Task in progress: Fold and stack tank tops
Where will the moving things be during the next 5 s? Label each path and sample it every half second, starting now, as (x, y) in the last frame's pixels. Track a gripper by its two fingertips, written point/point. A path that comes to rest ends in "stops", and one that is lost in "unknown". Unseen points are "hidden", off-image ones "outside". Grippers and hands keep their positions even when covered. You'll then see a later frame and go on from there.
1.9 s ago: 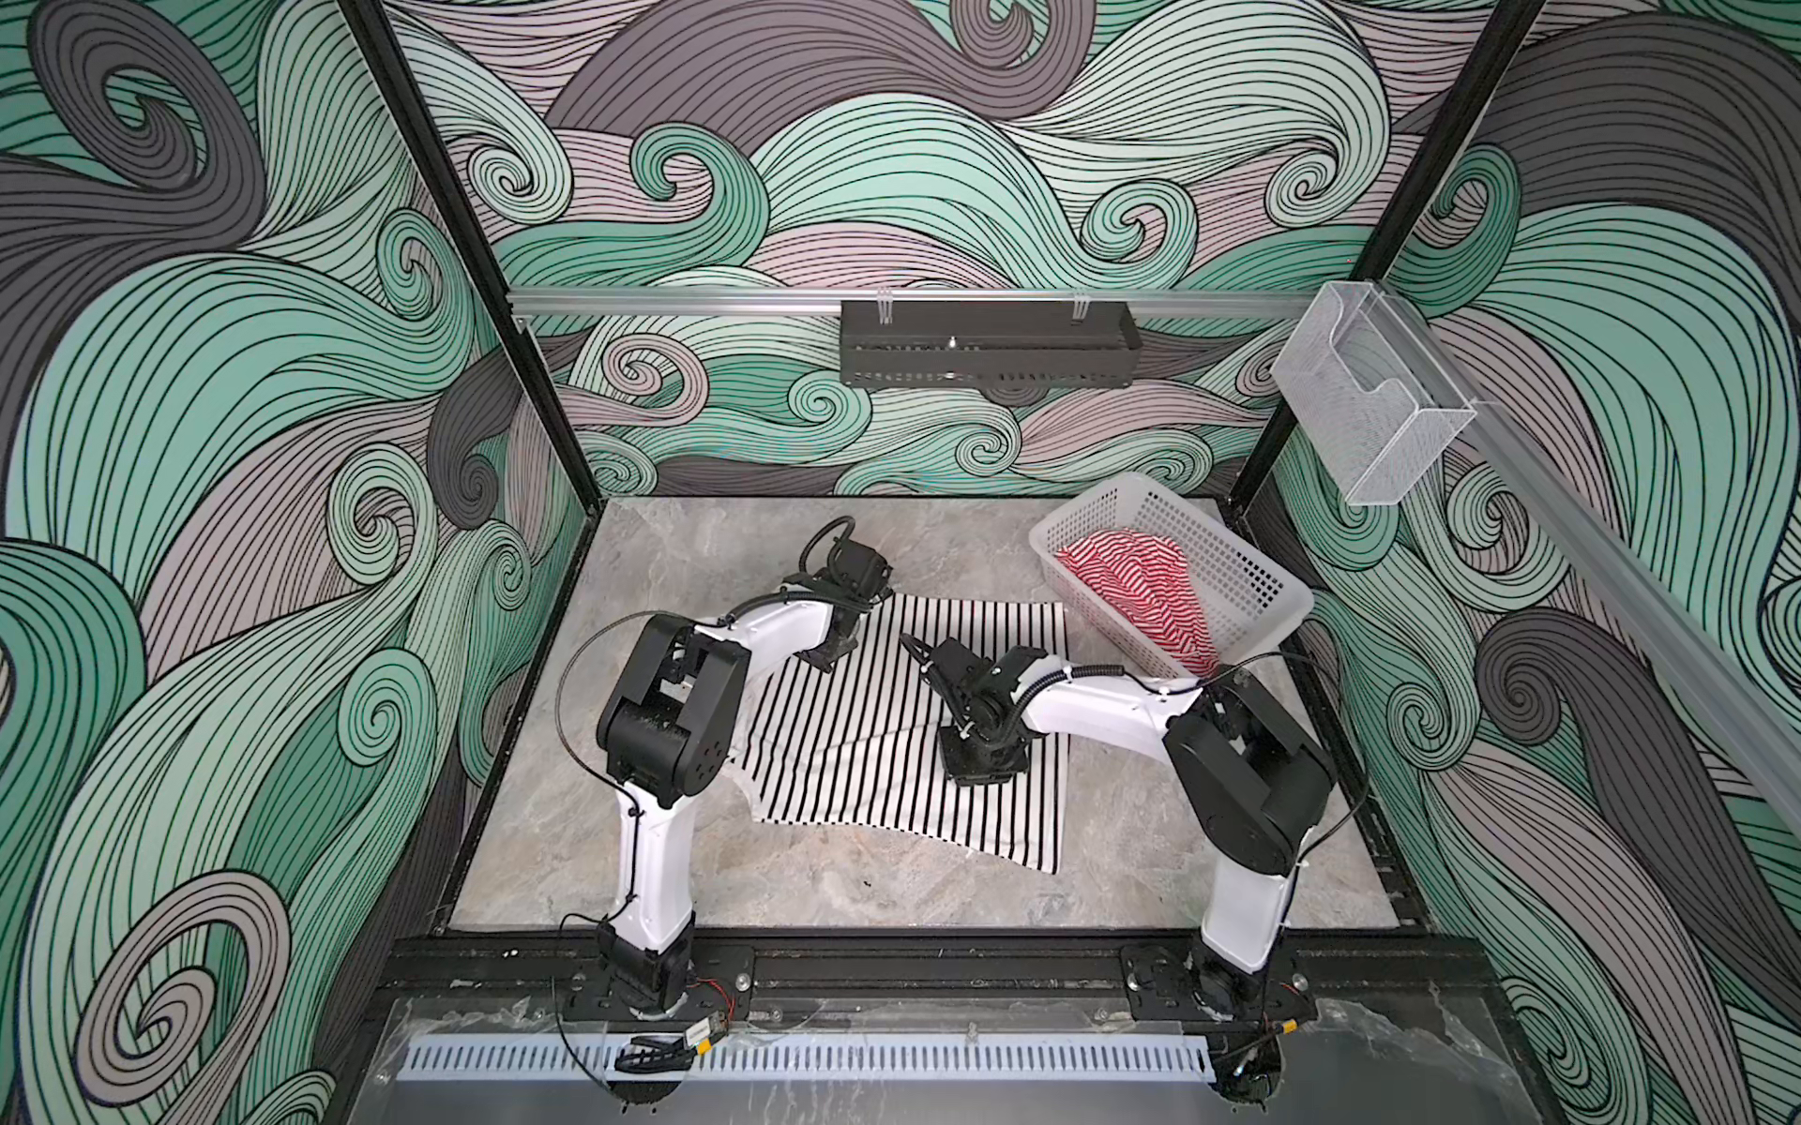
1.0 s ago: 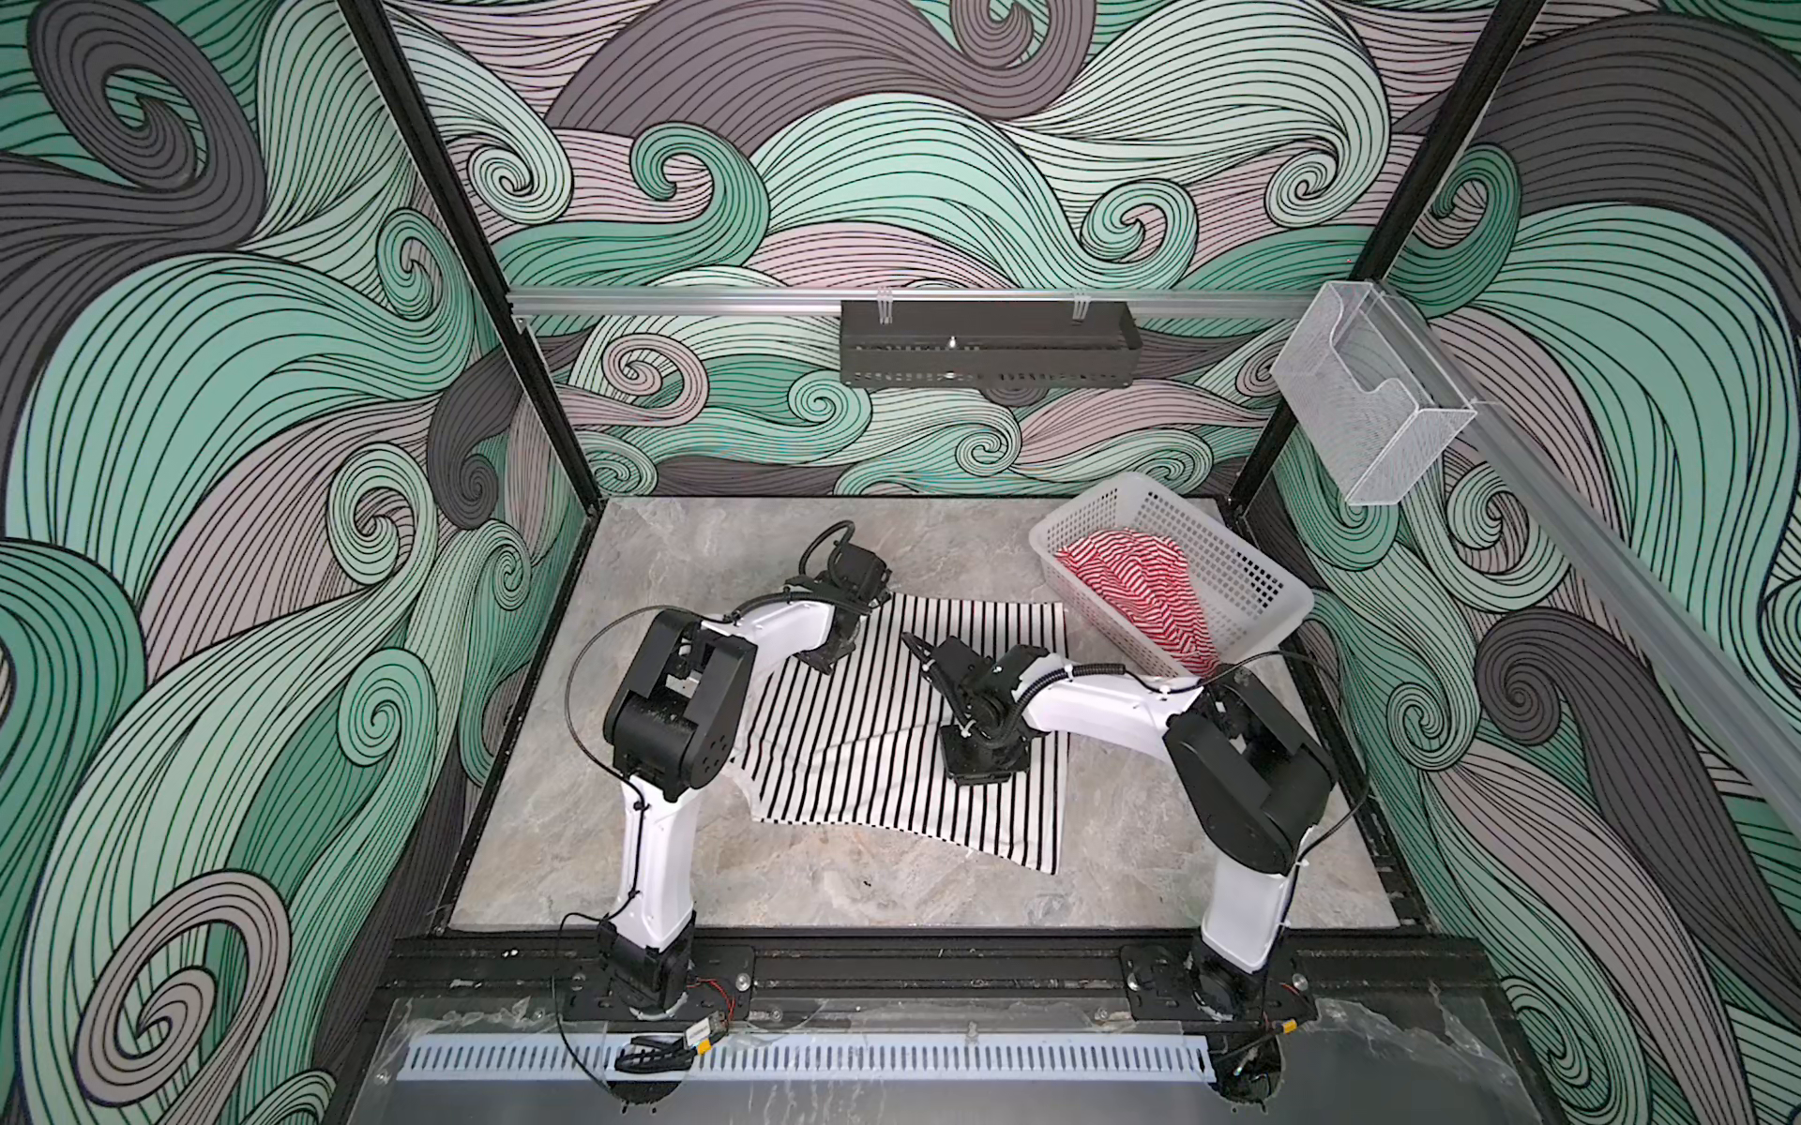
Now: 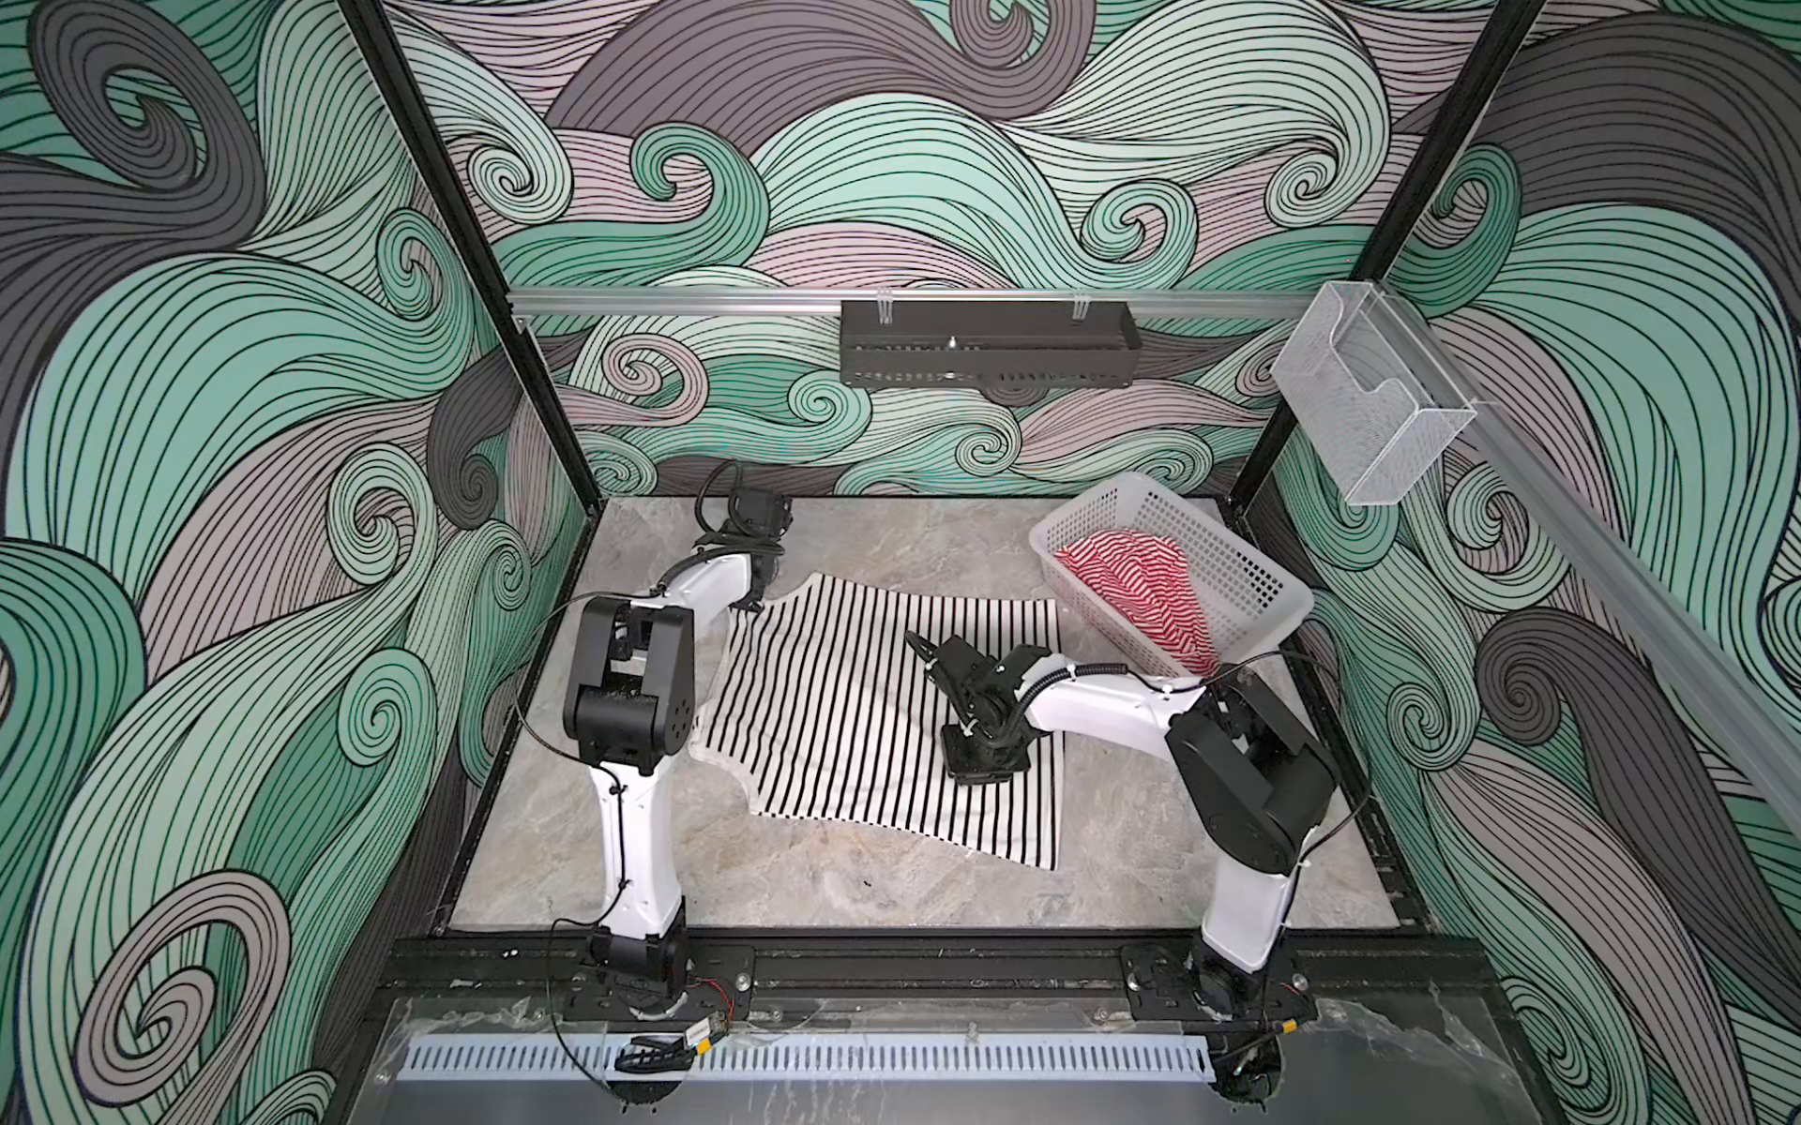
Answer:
robot's left gripper: (710, 562)/(723, 576) (724, 622)/(742, 640) (711, 718)/(726, 738) (738, 656)/(760, 673) (765, 727)/(784, 751) (783, 786)/(794, 816) (784, 796)/(792, 826) (786, 802)/(791, 821) (789, 820)/(789, 820) (789, 819)/(789, 820) (791, 789)/(792, 789)
robot's right gripper: (962, 783)/(974, 782) (967, 777)/(981, 777) (998, 746)/(1013, 746) (1039, 699)/(1063, 697) (1069, 774)/(1100, 776) (1060, 831)/(1082, 834) (1073, 850)/(1090, 854) (1073, 848)/(1092, 853) (1072, 836)/(1080, 838) (1072, 824)/(1072, 824) (1075, 795)/(1075, 795)

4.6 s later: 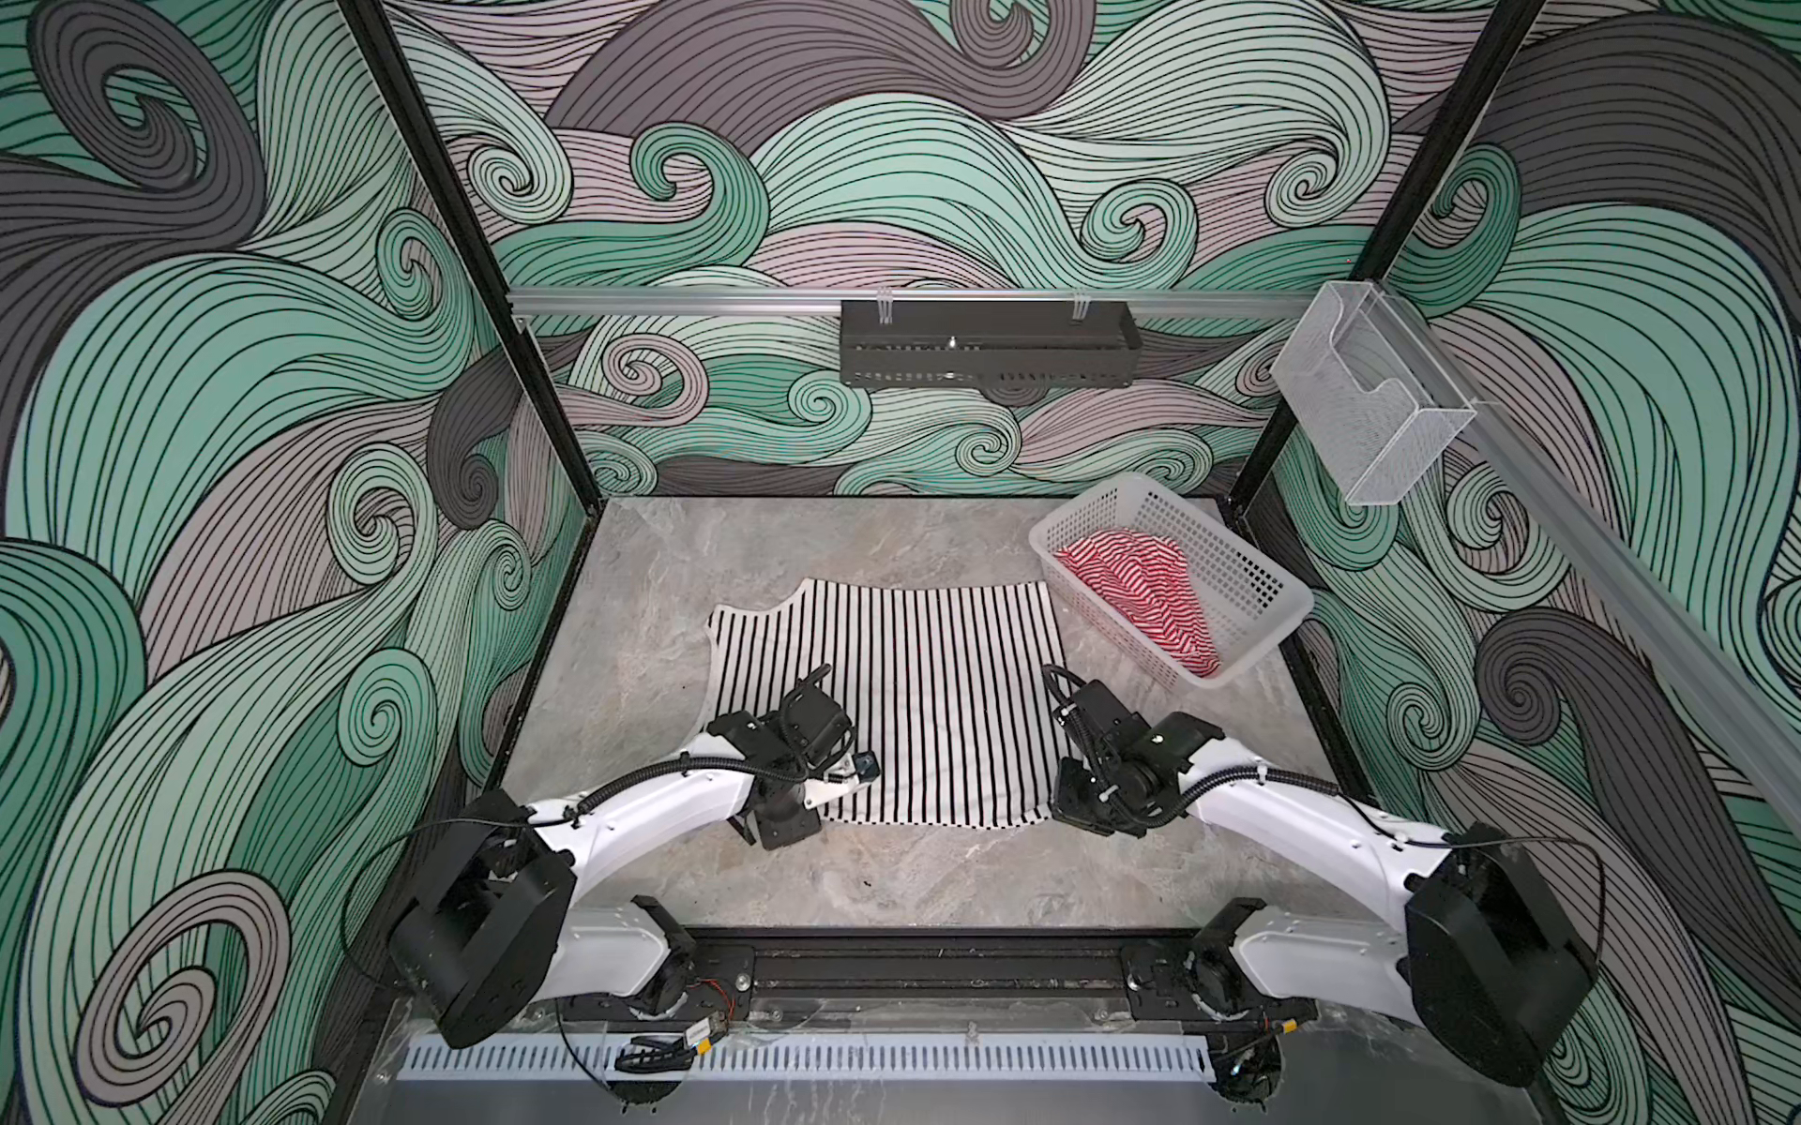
black-and-white striped tank top: (895, 703) (896, 689) (898, 675) (900, 670) (898, 670) (886, 677) (884, 700) (886, 710) (878, 717) (864, 740) (864, 740)
robot's left gripper: (792, 812)/(792, 813) (790, 776)/(790, 777) (795, 698)/(796, 698) (785, 672)/(794, 688) (737, 723)/(747, 743) (710, 725)/(720, 743) (684, 788)/(693, 808) (704, 704)/(718, 725) (694, 736)/(705, 756) (677, 763)/(690, 787) (741, 620)/(764, 640)
robot's right gripper: (1070, 816)/(1070, 817) (1079, 778)/(1079, 778) (1074, 728)/(1075, 728) (1061, 697)/(1079, 701) (1023, 721)/(1037, 723) (1036, 746)/(1052, 747) (1033, 800)/(1050, 799) (1002, 764)/(1019, 764) (992, 790)/(1009, 789) (970, 795)/(999, 792) (1001, 670)/(1029, 676)

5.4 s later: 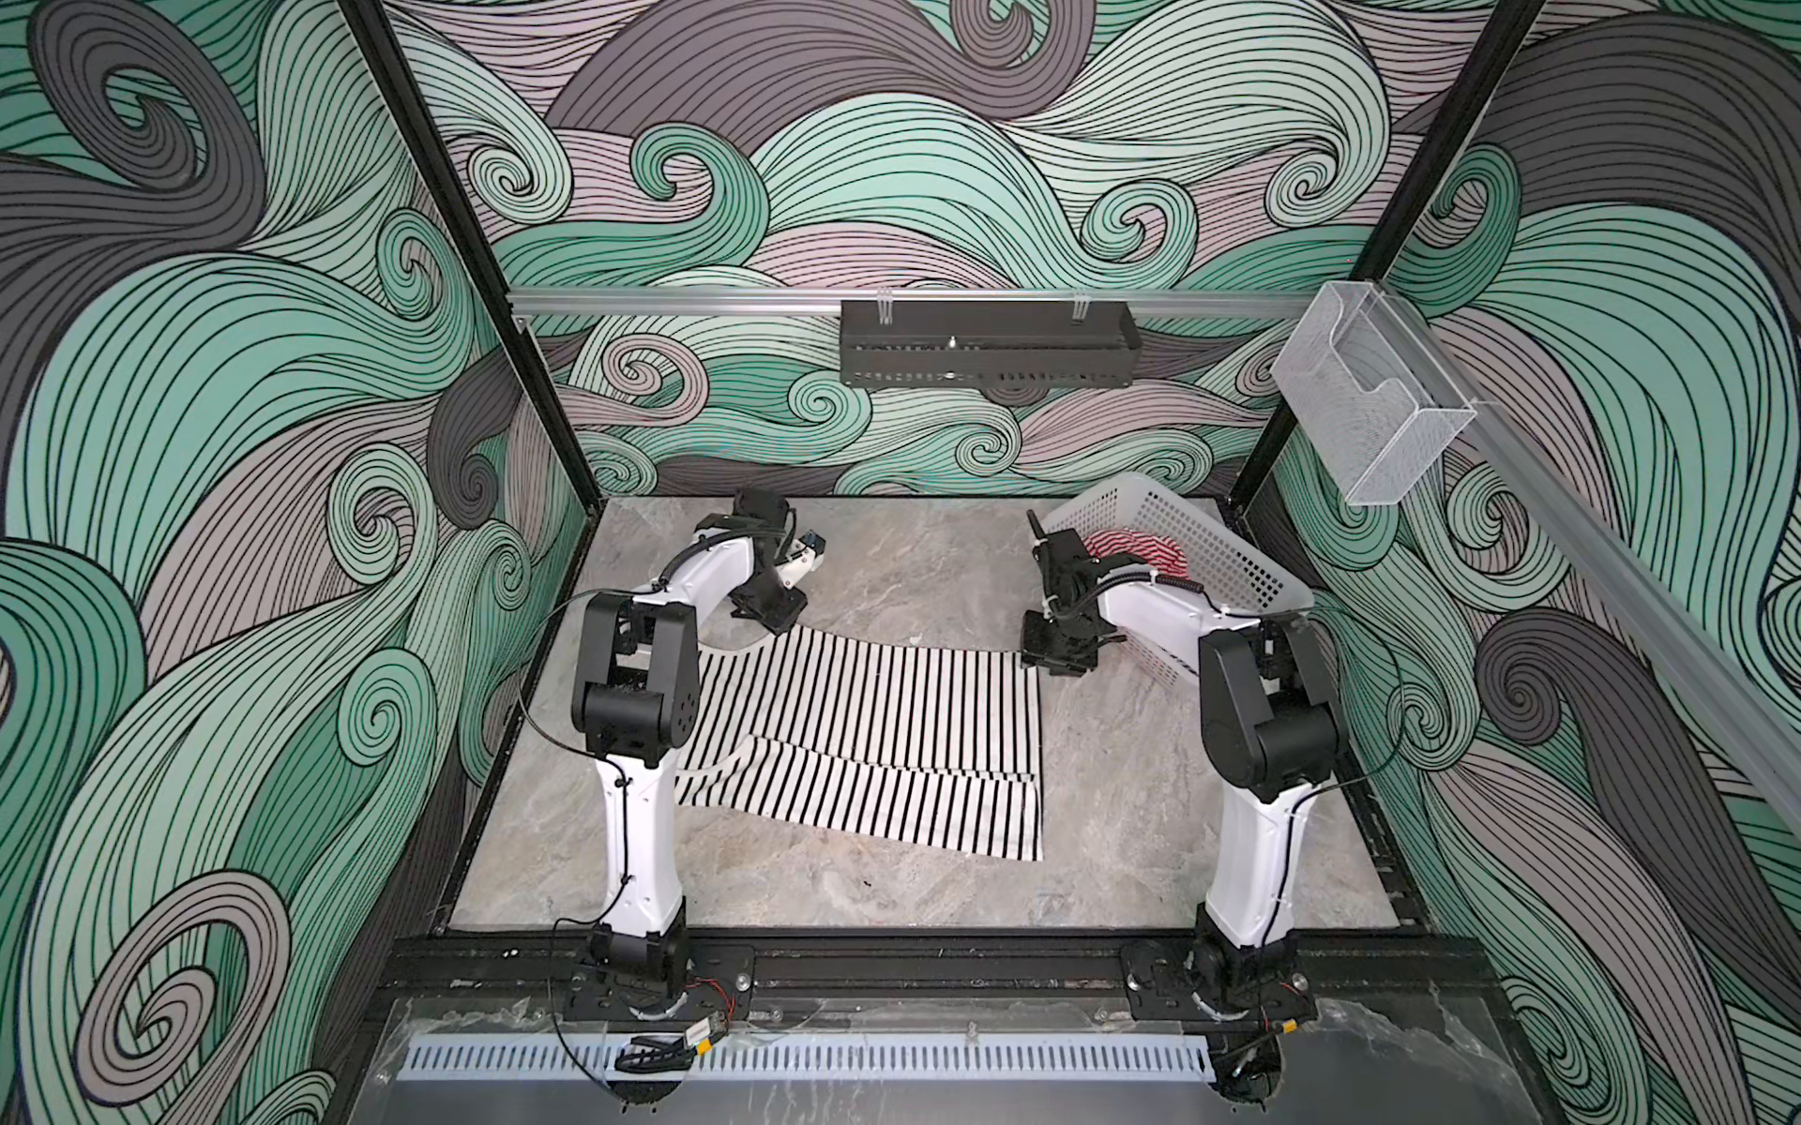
robot's left gripper: (770, 612)/(792, 628) (779, 615)/(801, 629) (786, 606)/(805, 618) (785, 617)/(799, 627) (783, 627)/(785, 628) (778, 645)/(779, 645) (771, 651)/(771, 652) (761, 693)/(761, 693) (748, 708)/(759, 717) (758, 669)/(775, 682) (765, 727)/(779, 740)
robot's right gripper: (1023, 665)/(1050, 671) (1023, 656)/(1035, 659) (1023, 655)/(1023, 655) (1016, 650)/(1016, 650) (1019, 644)/(1020, 644) (1030, 657)/(1031, 657) (1036, 687)/(1036, 687) (1033, 729)/(1033, 729) (1033, 741)/(1040, 742) (1017, 713)/(1018, 713) (1000, 757)/(1000, 757)

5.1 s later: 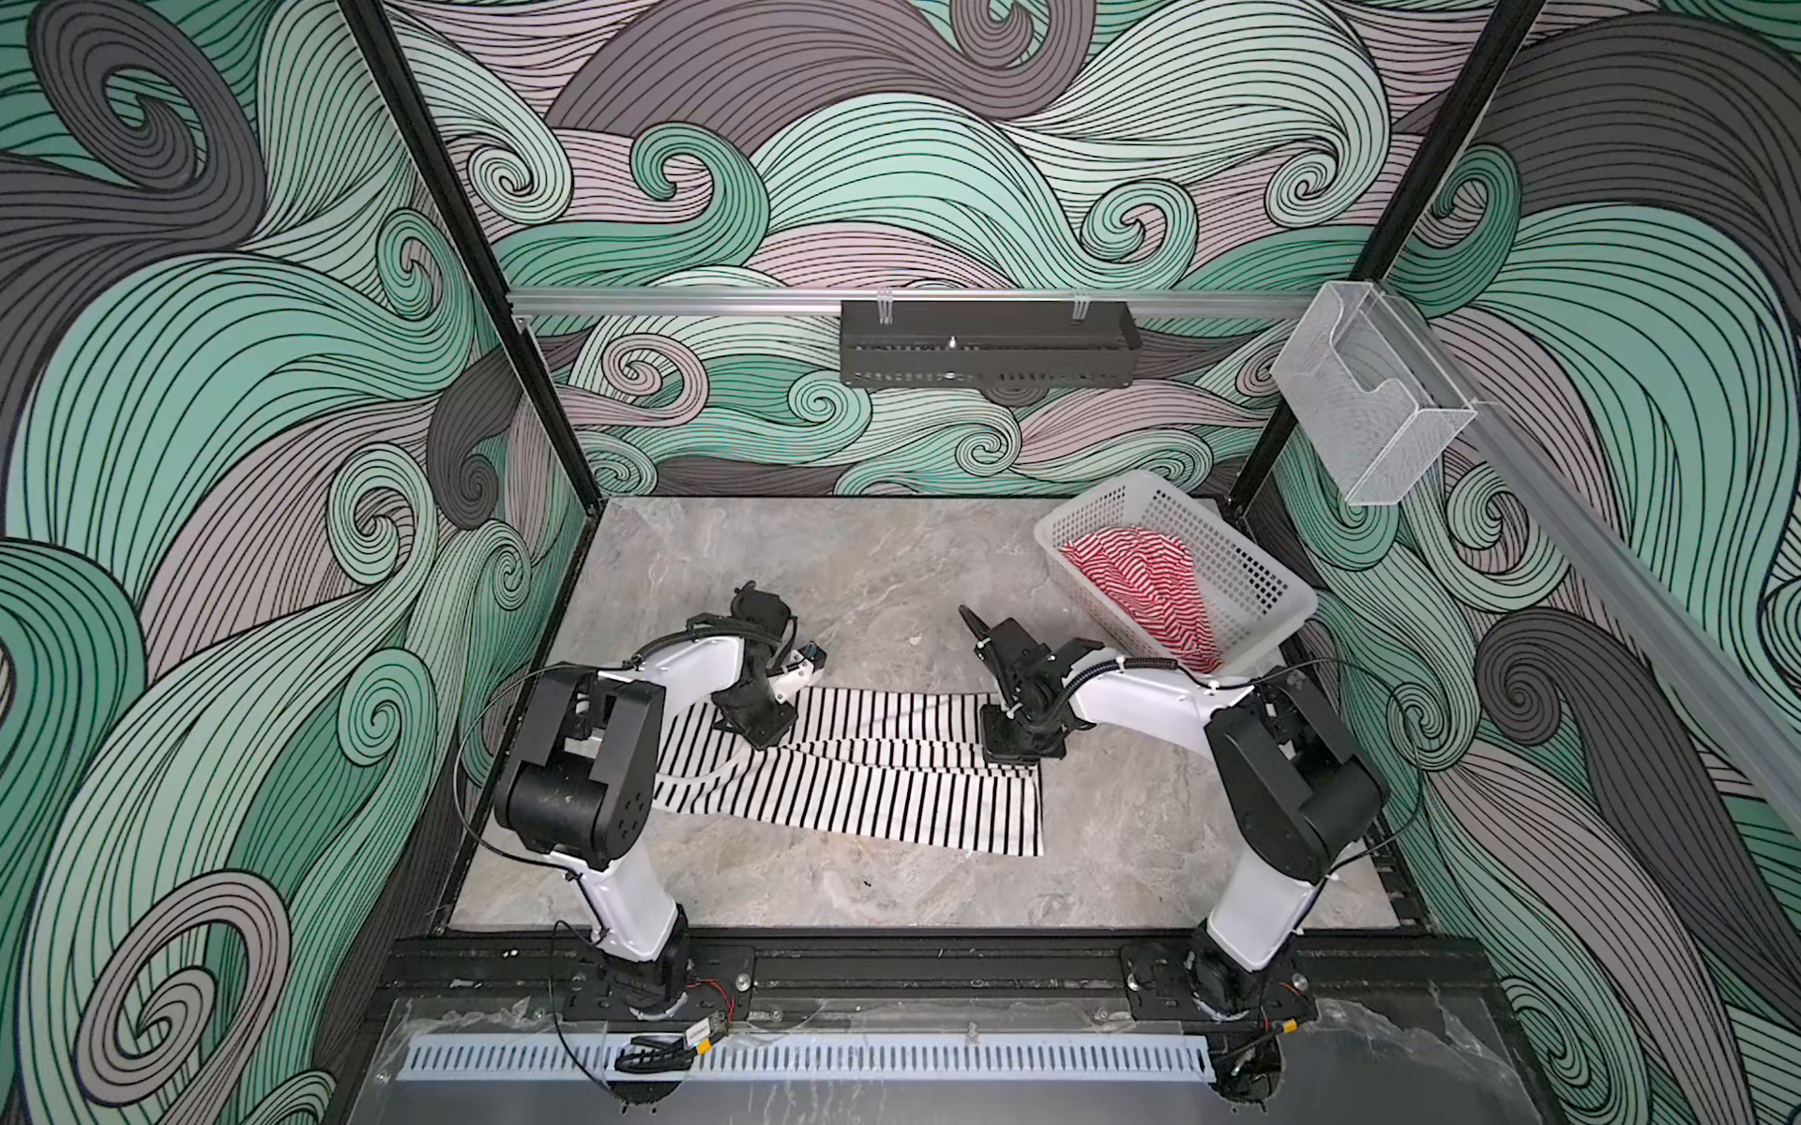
black-and-white striped tank top: (853, 765) (839, 762) (861, 748) (857, 726) stops
robot's left gripper: (761, 730)/(775, 744) (742, 713)/(758, 729) (767, 656)/(782, 672) (847, 565)/(860, 583) (801, 582)/(819, 602) (814, 717)/(831, 758) (849, 762)/(856, 809) (864, 795)/(867, 845) (882, 840)/(881, 890) (884, 858)/(883, 898) (886, 865)/(886, 892)
robot's right gripper: (999, 760)/(1000, 760) (997, 761)/(999, 761) (984, 732)/(986, 732) (961, 807)/(962, 807) (937, 775)/(963, 773) (968, 792)/(996, 796) (958, 827)/(970, 828) (973, 820)/(974, 820) (983, 800)/(984, 801) stops

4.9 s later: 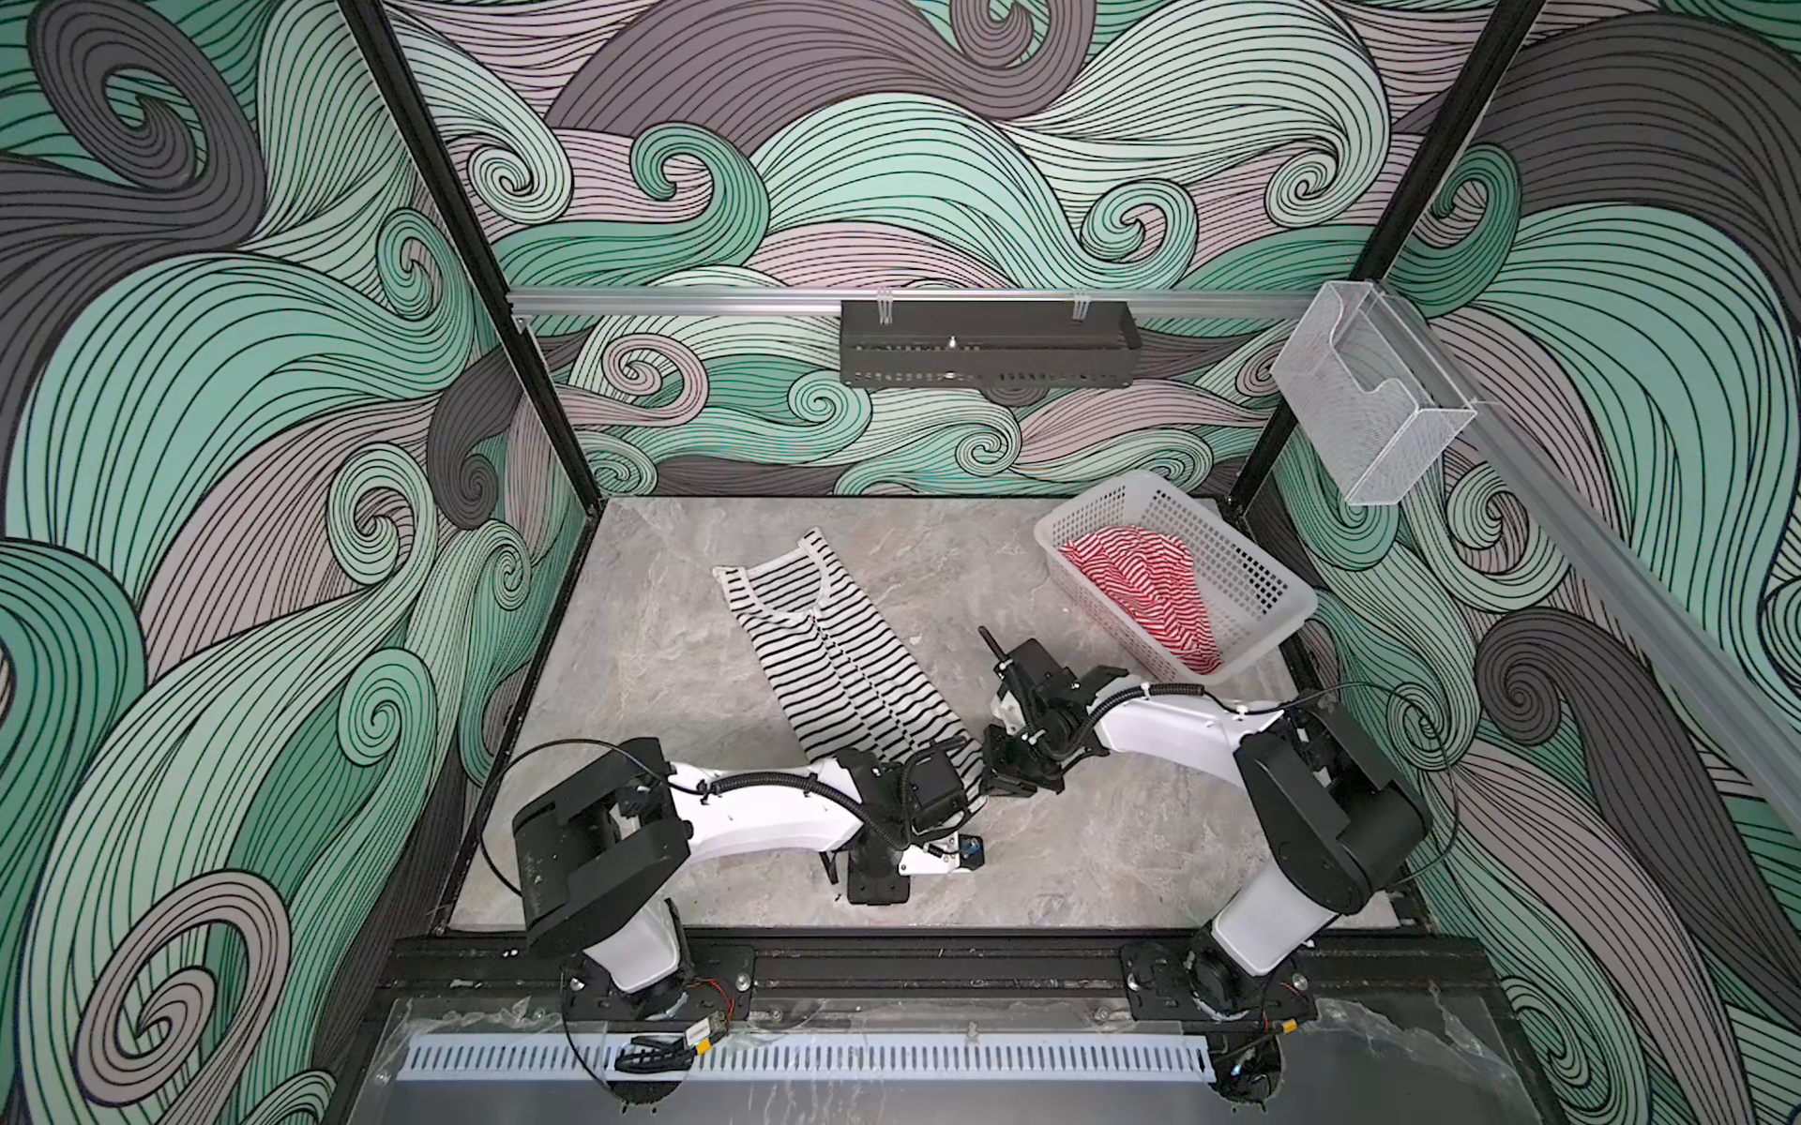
black-and-white striped tank top: (853, 717) (855, 712) (864, 698) (872, 685) (881, 672) (881, 670) (872, 664) (859, 654) stops
robot's left gripper: (886, 864)/(886, 897) (896, 869)/(896, 869) (970, 858)/(970, 859) (922, 770)/(922, 770) (884, 726)/(885, 726) (864, 703)/(864, 704) (849, 686)/(849, 686) (802, 654)/(824, 680) (796, 627)/(821, 654) (866, 644)/(887, 670) (872, 649)/(892, 673)
robot's right gripper: (983, 791)/(984, 791) (989, 783)/(989, 784) (1039, 756)/(1040, 756) (1006, 669)/(1007, 670) (925, 627)/(926, 628) (905, 638)/(906, 638) (889, 623)/(890, 624) (877, 623)/(899, 630) (912, 636)/(913, 637) (931, 679)/(931, 679) (937, 679)/(938, 680)

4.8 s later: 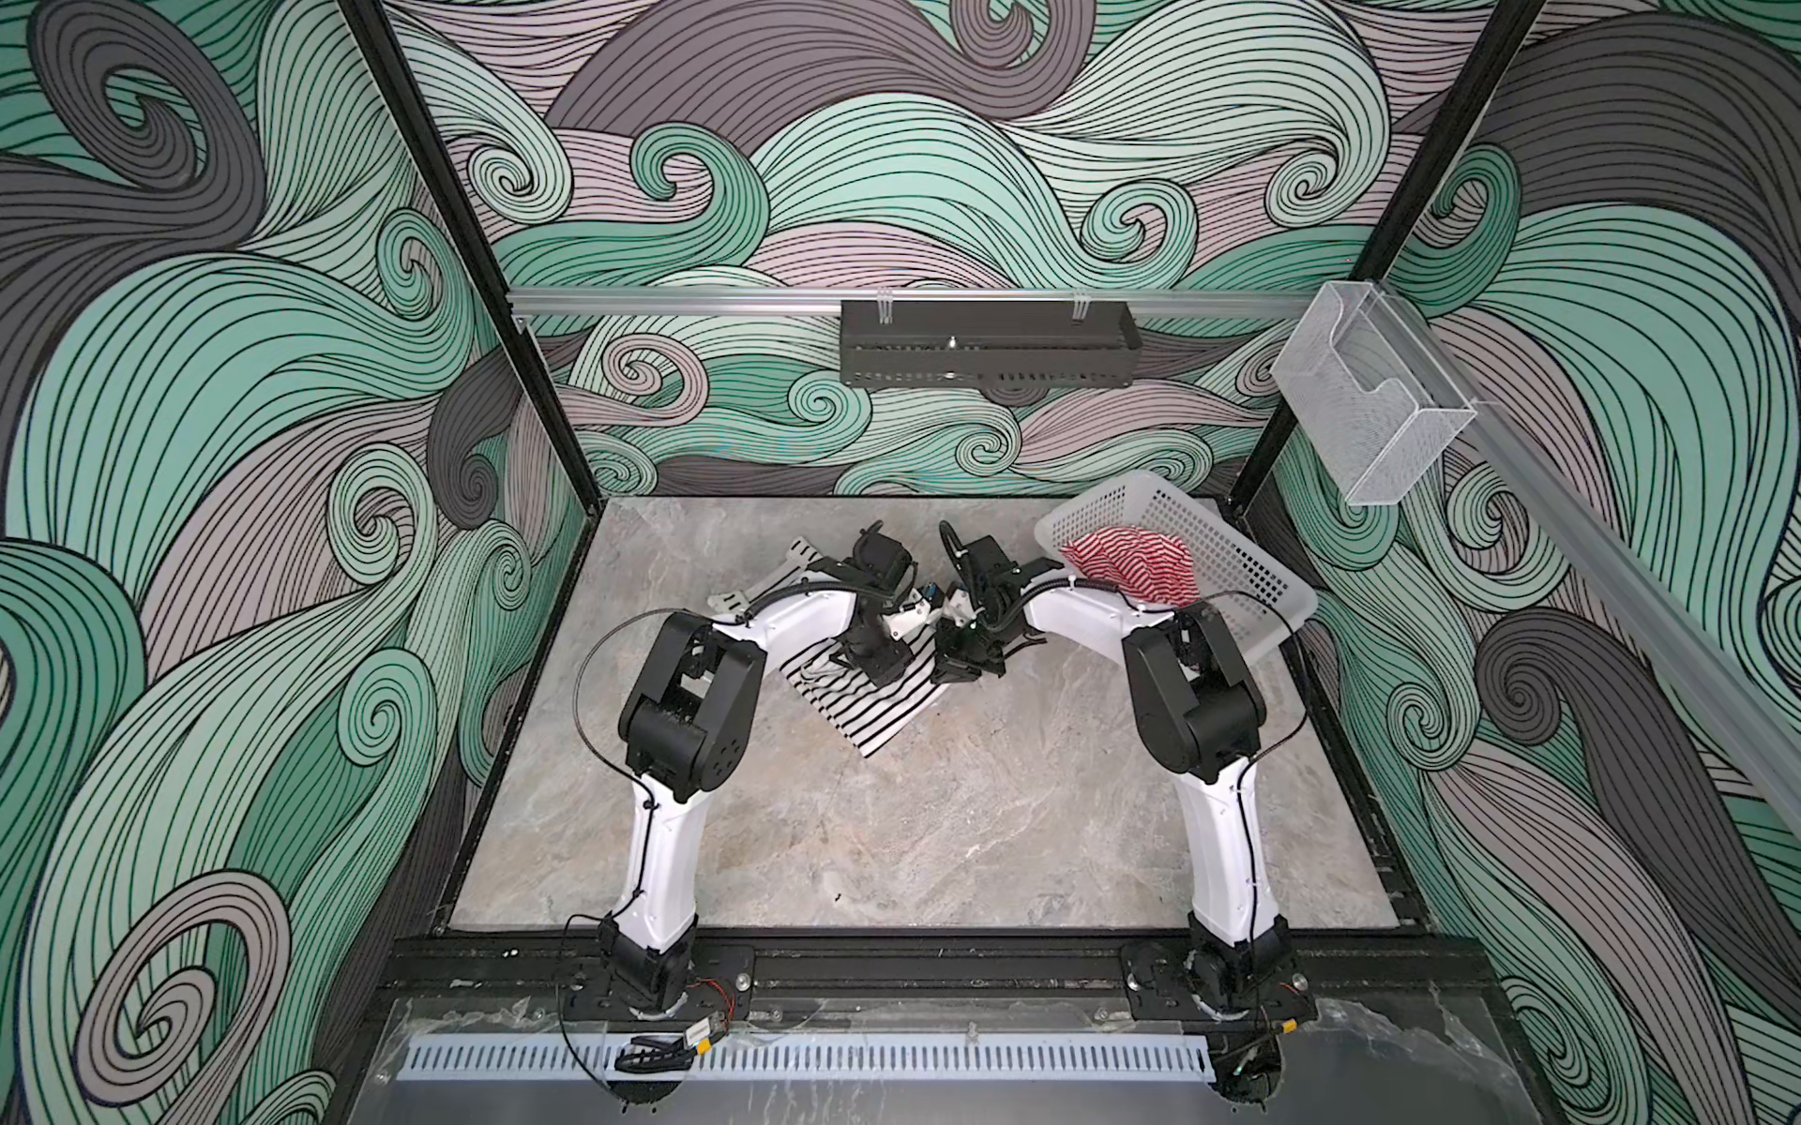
black-and-white striped tank top: (850, 650) (850, 650) (850, 650) (850, 650) (850, 650) (850, 650) (866, 658) (901, 685) (923, 709) stops
robot's left gripper: (880, 653)/(900, 677) (860, 633)/(879, 658) (834, 602)/(855, 627) (811, 596)/(833, 621) (840, 619)/(862, 651) (793, 633)/(821, 662) (788, 647)/(814, 675) (798, 675)/(820, 701) (831, 669)/(855, 694) (846, 683)/(870, 703) (860, 697)/(881, 713)
robot's right gripper: (933, 679)/(934, 679) (941, 682)/(941, 682) (940, 682)/(940, 683) (921, 657)/(941, 663) (965, 662)/(989, 672) (935, 611)/(953, 619) (899, 665)/(914, 669) (930, 753)/(953, 756) (974, 706)/(1002, 713) (974, 694)/(996, 700) (972, 696)/(979, 697)

